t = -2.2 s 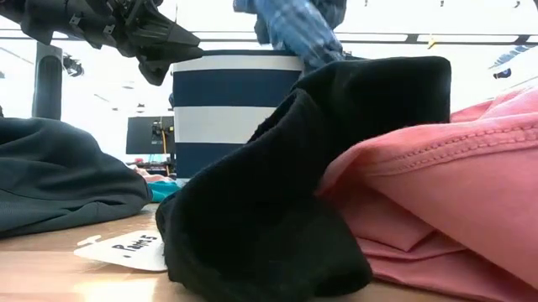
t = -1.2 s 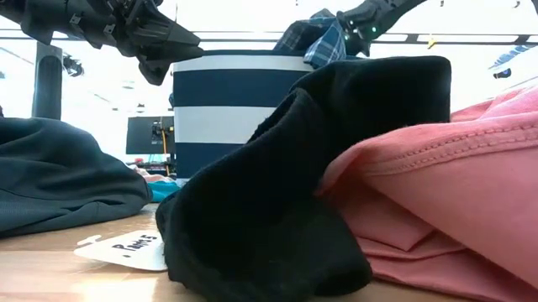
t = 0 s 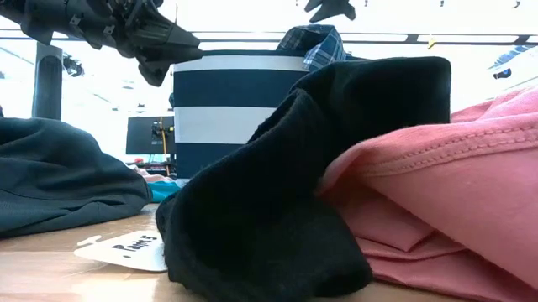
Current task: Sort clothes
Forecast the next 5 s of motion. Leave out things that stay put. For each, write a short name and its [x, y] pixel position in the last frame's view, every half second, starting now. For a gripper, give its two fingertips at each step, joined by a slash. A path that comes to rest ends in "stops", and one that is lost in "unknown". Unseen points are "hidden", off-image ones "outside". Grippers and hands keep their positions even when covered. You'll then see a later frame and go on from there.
blue plaid garment: [313, 49] [312, 51] [307, 52] [266, 51] hidden hidden hidden hidden hidden hidden hidden
robot's left gripper: [202, 54]/[199, 45] [202, 54]/[199, 44] [202, 54]/[199, 44] [203, 53]/[200, 43] [202, 55]/[199, 45] [202, 55]/[199, 46] [203, 56]/[200, 46] [203, 55]/[200, 45] [202, 58]/[199, 48] [170, 125]/[171, 119] [158, 176]/[158, 177]
robot's right gripper: [307, 5]/[312, 16] [317, 14]/[321, 23] [309, 34]/[309, 34] [274, 29]/[274, 29] [272, 138]/[273, 138] [279, 103]/[286, 107] [340, 28]/[346, 36] [413, 66]/[421, 71] [441, 77]/[447, 85] [439, 102]/[445, 108] [422, 106]/[427, 114]

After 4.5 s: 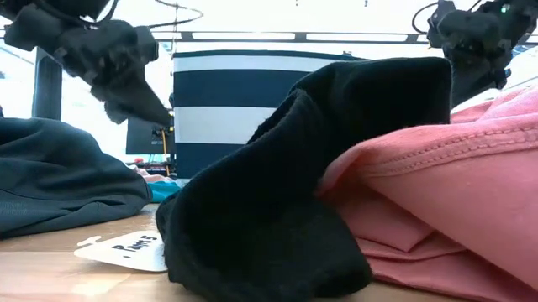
teal sock: [166, 191] [173, 184] [180, 177] [219, 120] [244, 45] hidden hidden hidden hidden hidden hidden
white sock with blue stripes: hidden hidden hidden hidden hidden hidden hidden hidden hidden [121, 156] [160, 106]
robot's left gripper: [170, 125]/[171, 119] [158, 176]/[158, 177] [168, 198]/[169, 198] [217, 79]/[217, 79] outside [241, 28]/[243, 27] [216, 41]/[220, 39] [153, 57]/[156, 56] [105, 131]/[109, 131] [96, 168]/[97, 168] [152, 54]/[152, 54]
robot's right gripper: [439, 102]/[445, 108] [422, 106]/[427, 114] [404, 85]/[408, 96] stops

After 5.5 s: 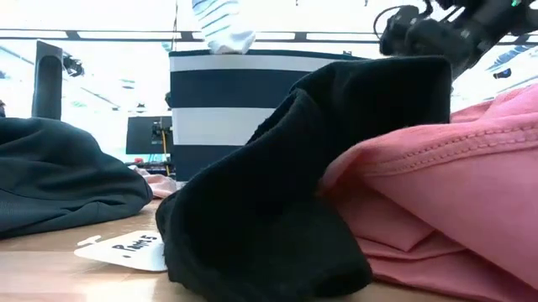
white sock with blue stripes: [224, 22] [231, 44] hidden hidden hidden hidden hidden hidden hidden hidden hidden
robot's left gripper: outside [223, 26]/[223, 26] [226, 45]/[232, 40] outside [158, 13]/outside [143, 79]/[137, 70] [141, 92]/[134, 83] [142, 90]/[136, 80] [142, 89]/[137, 79] [143, 89]/[138, 79] [146, 85]/[141, 74]
robot's right gripper: [375, 117]/[376, 124] [361, 182]/[363, 182] [344, 202]/[347, 202] [350, 199]/[350, 199] [358, 182]/[358, 182] [319, 16]/[319, 16] outside [294, 24]/[301, 28] outside outside [427, 120]/[416, 124]

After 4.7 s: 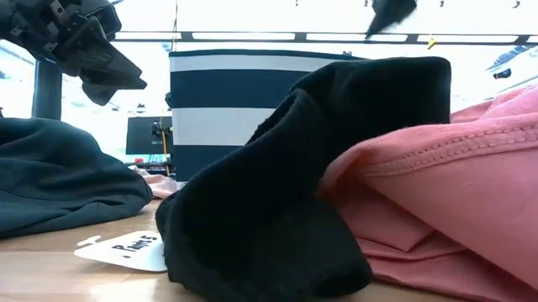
beige and maroon sock: hidden hidden hidden hidden [314, 33] [293, 44] hidden hidden hidden hidden hidden
robot's left gripper: [145, 86]/[140, 75] [146, 85]/[141, 74] [149, 84]/[145, 73] [150, 81]/[146, 70] [151, 79]/[147, 67] stops
robot's right gripper: [377, 21]/[369, 34] [447, 159]/[435, 161] [453, 216]/[441, 212] [395, 108]/[395, 108] outside [294, 41]/[296, 42] [312, 22]/[320, 29] [400, 7]/[402, 22] [512, 101]/[518, 105] outside [509, 173]/[510, 173]

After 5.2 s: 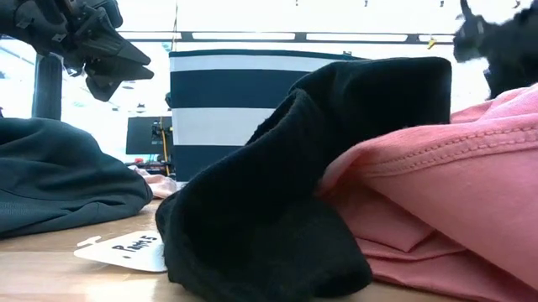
yellow garment: hidden [416, 56] [315, 34] [252, 18] hidden hidden hidden hidden hidden hidden hidden
robot's left gripper: [153, 75]/[150, 63] [153, 75]/[150, 63] [156, 71]/[153, 60] [156, 72]/[153, 61] [156, 74]/[153, 63] [155, 75]/[152, 64] [154, 83]/[152, 73] [134, 130]/[137, 127] [121, 154]/[127, 153] [117, 177]/[122, 178] [129, 170]/[129, 170]
robot's right gripper: [489, 129]/[489, 130] outside outside outside [226, 65]/[227, 66] [223, 114]/[231, 118] [263, 27]/[270, 38] outside outside outside [389, 93]/[388, 103]

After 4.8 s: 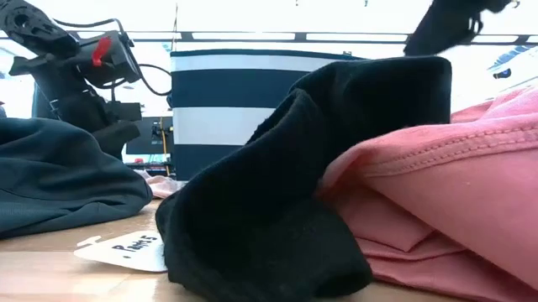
pale pink garment: [147, 184] [138, 160] [138, 143] [139, 159] [142, 180] stops
gray striped sock with black tip: hidden hidden [139, 145] [140, 154] [143, 164] [143, 164] [140, 161] [132, 154] [134, 82] [212, 18] hidden
robot's left gripper: [123, 181]/[125, 182] [138, 123]/[138, 123] [143, 88]/[144, 88] [144, 103]/[146, 101] [144, 107]/[145, 106] [143, 127]/[149, 125] [132, 165]/[137, 167] [118, 147]/[118, 147] [130, 64]/[130, 64] [209, 2]/[209, 2] [226, 25]/[229, 23]
robot's right gripper: [411, 46]/[409, 60] [372, 140]/[373, 147] [380, 178]/[380, 181] [378, 195]/[377, 198] [378, 195]/[376, 198] [378, 195]/[377, 198] [378, 196]/[377, 198] [378, 196]/[377, 198] [378, 196]/[377, 198] [372, 192]/[371, 194] [372, 192]/[371, 193]

